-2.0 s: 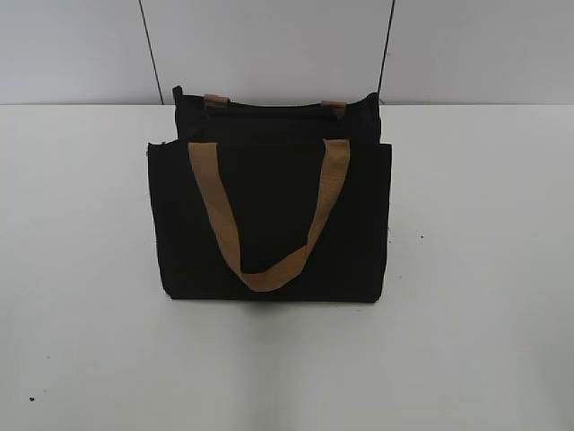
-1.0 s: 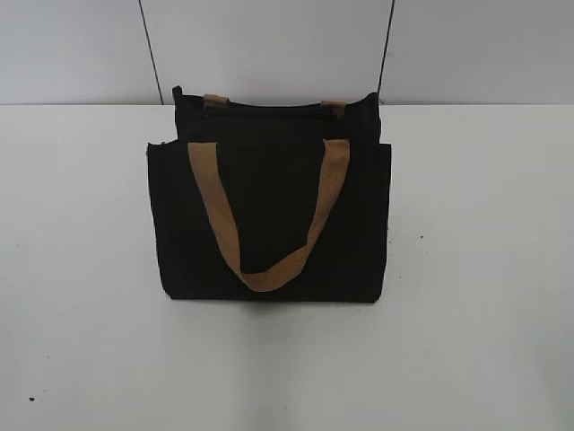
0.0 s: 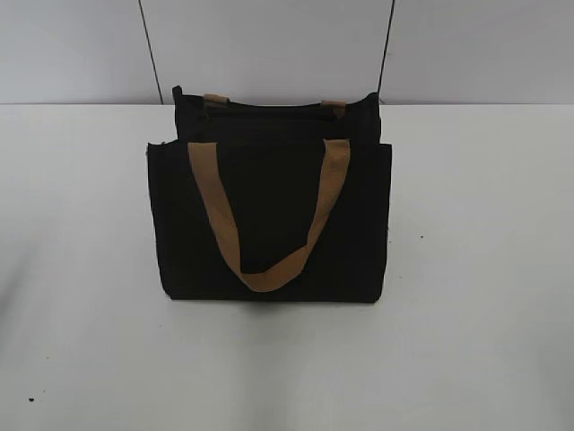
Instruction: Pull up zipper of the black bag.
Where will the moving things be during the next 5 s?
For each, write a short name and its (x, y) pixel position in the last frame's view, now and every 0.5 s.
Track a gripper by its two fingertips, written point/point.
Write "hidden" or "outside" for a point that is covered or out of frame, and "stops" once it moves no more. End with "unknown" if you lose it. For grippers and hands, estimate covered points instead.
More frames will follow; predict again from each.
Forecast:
silver zipper pull: hidden hidden hidden hidden hidden hidden (162, 136) (161, 125) (161, 115) (163, 111) (164, 106)
robot's left gripper: outside (50, 182)/(75, 190) (122, 201)/(138, 217) (158, 189)/(168, 208) (191, 205)/(200, 222) (207, 207)/(208, 209) (183, 179)/(184, 181) (140, 127)/(142, 129) (136, 119)/(139, 121) (139, 85)/(141, 87) (146, 62)/(148, 63)

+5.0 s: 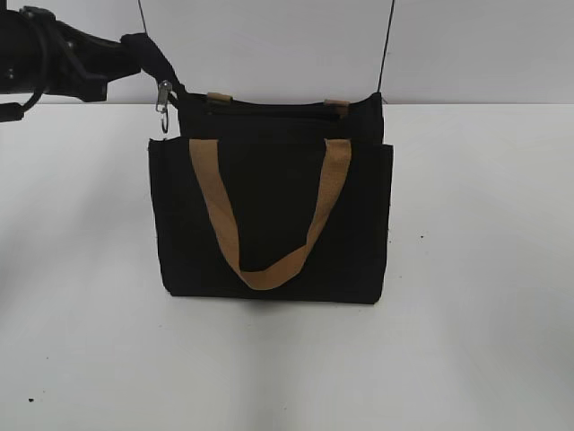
silver zipper pull: (164, 105) (166, 107) (168, 109) hidden hidden hidden hidden (212, 97) (203, 110) (189, 99) (204, 111)
robot's left gripper: (145, 59)/(147, 60) (128, 49)/(130, 50) (124, 49)/(126, 51) (117, 32)/(119, 33) (123, 27)/(125, 29) (124, 26)/(126, 28) (118, 42)/(120, 44) (111, 42)/(113, 43) (96, 44)/(98, 44) (90, 51)/(92, 52) (83, 81)/(85, 82)
robot's right gripper: (572, 146)/outside (324, 115)/(372, 108) (155, 107)/(192, 103) (139, 130)/(173, 126) (157, 122)/(168, 121) (164, 130)/(165, 130) (191, 140)/(192, 140) (232, 142)/(232, 142) (212, 154)/(213, 154) (170, 129)/(170, 129) (195, 132)/(195, 132)

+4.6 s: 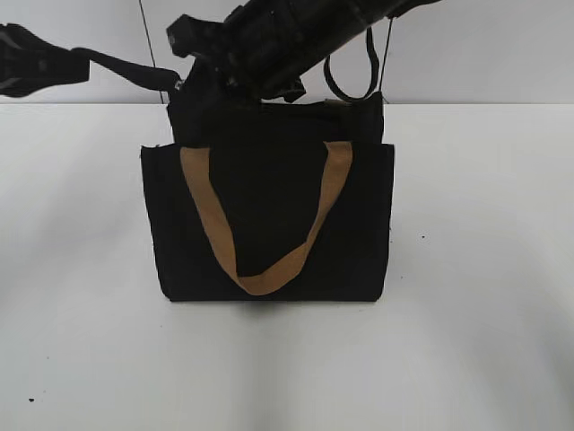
silver zipper pull: (187, 97) (208, 115) (244, 123) (300, 117) (345, 116) (338, 126) stops
robot's left gripper: (90, 69)/(92, 70) (79, 77)/(81, 77) (67, 94)/(70, 95) (68, 94)/(70, 95) (66, 94)/(75, 96) (50, 93)/(86, 94) outside/(22, 63) (1, 106)/(47, 109) (29, 123)/(76, 135) outside/(48, 189) outside
robot's right gripper: (169, 120)/(169, 120) (200, 142)/(200, 142) (249, 159)/(249, 159) (337, 141)/(337, 141) (345, 117)/(354, 120) (368, 83)/(413, 89) (415, 28)/(470, 15) (463, 133)/(514, 112) (507, 162)/(559, 136) (533, 146)/outside outside

